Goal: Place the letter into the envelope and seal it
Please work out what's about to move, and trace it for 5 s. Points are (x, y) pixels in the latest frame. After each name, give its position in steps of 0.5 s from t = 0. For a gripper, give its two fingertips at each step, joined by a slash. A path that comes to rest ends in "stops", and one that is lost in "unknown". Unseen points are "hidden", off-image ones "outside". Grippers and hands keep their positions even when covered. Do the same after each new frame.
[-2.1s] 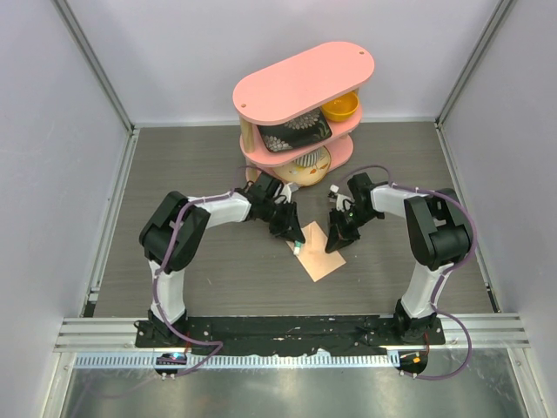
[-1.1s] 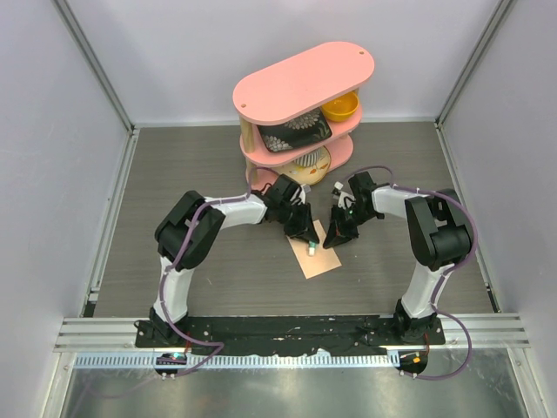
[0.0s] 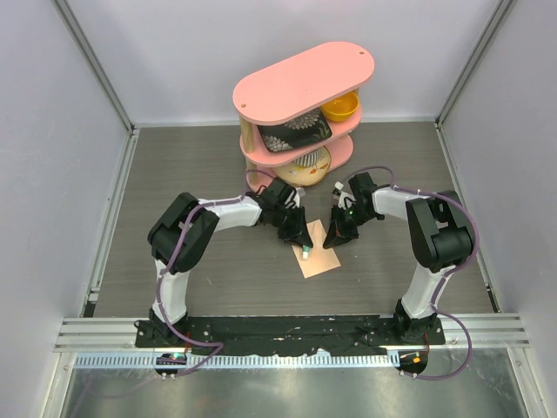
green and white glue stick: (305, 251) (307, 248) (311, 246) (301, 237) (292, 209) (282, 182) (282, 173) (284, 174) (283, 196) (279, 209) (279, 208)
robot's left gripper: (307, 246)/(310, 245) (313, 242)/(316, 242) (311, 239)/(315, 237) (305, 233)/(308, 232) (288, 202)/(291, 202) (286, 176)/(288, 177) (288, 170)/(290, 170) (281, 167)/(288, 168) (268, 176)/(270, 183) (278, 186)/(276, 196) (279, 185)/(277, 194)
robot's right gripper: (326, 247)/(326, 247) (323, 248)/(323, 248) (324, 248)/(324, 248) (318, 243)/(320, 243) (316, 206)/(328, 201) (294, 196)/(303, 183) (281, 187)/(287, 181) (282, 184)/(284, 183) (283, 207)/(284, 204) (280, 221)/(279, 218) (278, 219)/(278, 215)

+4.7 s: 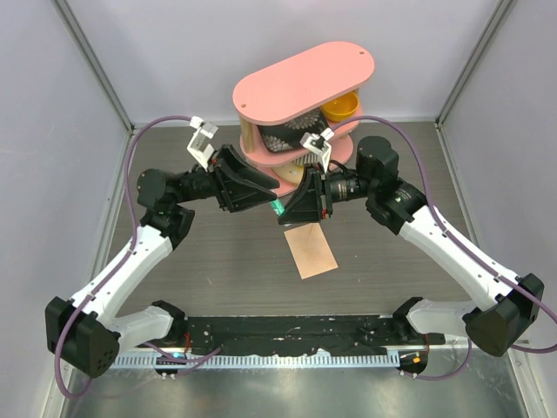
green and white glue stick: (279, 209) (279, 207) (278, 205) (278, 202) (278, 194) (279, 197) (277, 190) (278, 185) (286, 209) (289, 236) (286, 252)
robot's left gripper: (278, 184)/(276, 194) (279, 187)/(277, 192) (279, 186)/(277, 191) (280, 184)/(279, 186) (276, 173)/(278, 173) (281, 176)/(280, 178) (278, 172)/(278, 173) (266, 167)/(270, 165) (252, 183)/(255, 203) (262, 220)/(259, 243) (270, 236)/(265, 255)
robot's right gripper: (279, 220)/(278, 216) (278, 219)/(277, 215) (278, 219)/(277, 216) (278, 214)/(278, 211) (275, 209)/(285, 195) (276, 216)/(278, 203) (271, 204)/(273, 201) (270, 192)/(274, 186) (287, 216)/(288, 212) (287, 257)/(286, 253) (287, 268)/(286, 263)

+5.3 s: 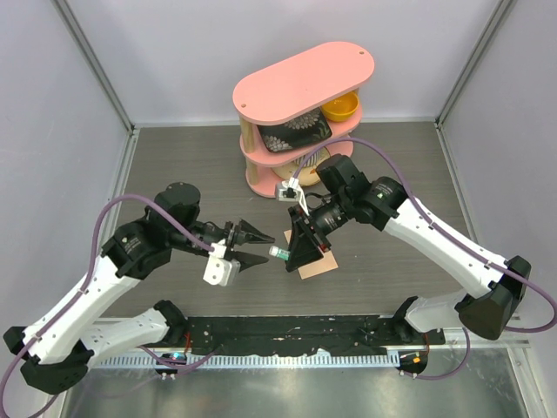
green and white glue stick: (285, 255) (285, 259) (287, 256) (290, 245) (292, 233) (290, 233) (283, 252) (278, 266) (278, 265) (277, 267) (276, 269)
robot's left gripper: (274, 244)/(269, 260) (277, 253)/(273, 262) (277, 252)/(275, 259) (284, 240)/(285, 245) (288, 231)/(290, 230) (262, 216)/(263, 238) (264, 249)/(259, 269) (267, 253)/(263, 265) (270, 256)/(266, 267) (270, 263)/(267, 270) (267, 265)/(264, 272)
robot's right gripper: (287, 268)/(286, 264) (287, 271)/(286, 267) (288, 266)/(287, 261) (295, 252)/(294, 244) (300, 231)/(300, 223) (287, 248)/(288, 240) (278, 277)/(277, 271) stops

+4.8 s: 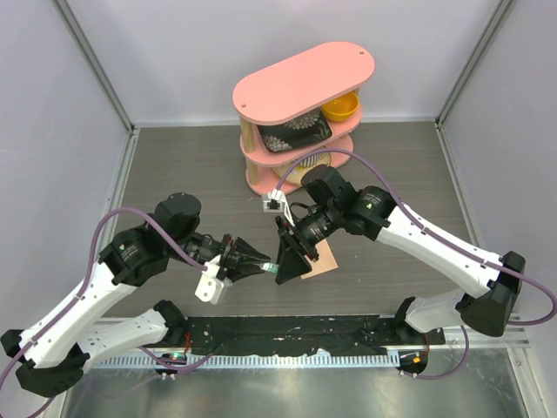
green and white glue stick: (276, 269) (275, 270) (283, 255) hidden hidden hidden hidden (296, 240) (297, 243) (296, 248) (296, 243)
robot's left gripper: (269, 264)/(266, 271) (267, 265)/(264, 272) (275, 250)/(275, 257) (283, 233)/(285, 233) (282, 228)/(284, 224) (239, 199)/(248, 186) (258, 223)/(258, 246) (281, 227)/(277, 245) (289, 230)/(284, 242) (292, 238)/(289, 244) (288, 239)/(289, 246)
robot's right gripper: (277, 281)/(276, 271) (279, 279)/(279, 274) (285, 265)/(284, 258) (296, 241)/(296, 232) (298, 230)/(297, 222) (298, 223)/(299, 214) (297, 240)/(299, 236) (296, 248)/(298, 246) (297, 252)/(298, 250) (295, 254)/(299, 251) (367, 178)/(380, 178)

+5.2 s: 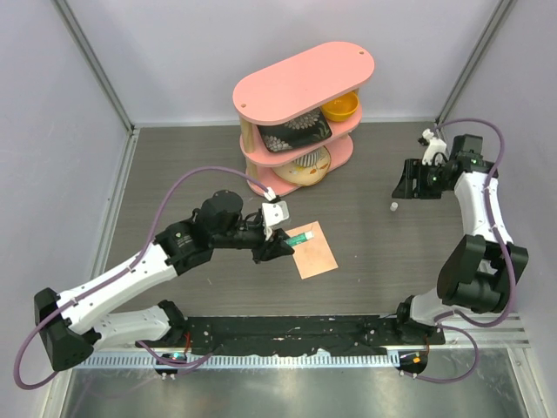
green and white glue stick: (296, 240) (298, 239) (300, 237) (300, 236) (300, 235) (298, 235) (293, 236) (285, 232) (282, 227) (283, 226) (288, 224)
small white cap: (394, 206) (394, 206) (394, 206) hidden hidden hidden (383, 181) (350, 172) (319, 186) (310, 207) (307, 212)
robot's left gripper: (292, 243)/(294, 250) (297, 244)/(300, 249) (298, 245)/(301, 249) (298, 244)/(300, 248) (298, 244)/(300, 248) (296, 243)/(299, 247) (295, 243)/(297, 247) (282, 235)/(284, 242) (279, 226)/(281, 234) (281, 224)/(282, 231) (287, 224)/(288, 231)
robot's right gripper: (393, 196)/(410, 196) (395, 210)/(413, 209) (389, 209)/(404, 204) (389, 208)/(403, 203) (389, 207)/(401, 203) (389, 207)/(398, 204) (388, 205)/(393, 203) (344, 153)/(346, 150) (316, 187)/(315, 186) (310, 206)/(309, 204) (308, 210)/(307, 208)

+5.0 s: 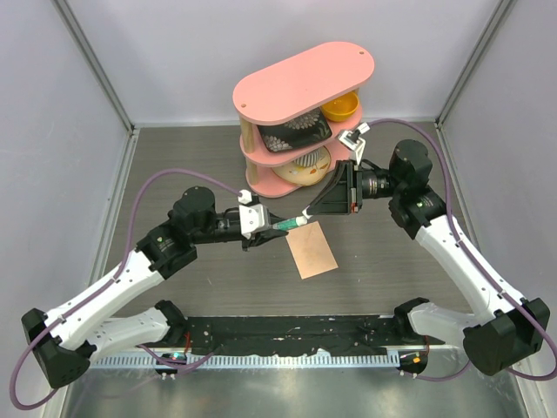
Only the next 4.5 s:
green and white glue stick: (288, 224) (288, 224) (288, 224) (292, 221) (293, 222) (292, 225) (291, 226) (290, 227) (299, 221) (336, 206)
small white cap: (307, 212) (307, 213) (306, 216) (306, 212) (305, 212) (303, 216) (301, 217) (300, 219) (307, 214) (322, 204)
robot's left gripper: (287, 224)/(288, 231) (287, 224)/(288, 231) (287, 223)/(288, 230) (289, 221)/(291, 228) (294, 226)/(296, 232) (293, 229)/(295, 235) (290, 231)/(292, 236) (289, 230)/(291, 236) (287, 208)/(293, 234) (275, 214)/(282, 251)
robot's right gripper: (308, 211)/(307, 209) (308, 212)/(307, 210) (308, 213)/(307, 211) (307, 208)/(307, 205) (309, 215)/(309, 211) (301, 217)/(302, 212) (298, 219)/(299, 214) (297, 219)/(299, 214) (301, 222)/(303, 218) (333, 196)/(337, 192)

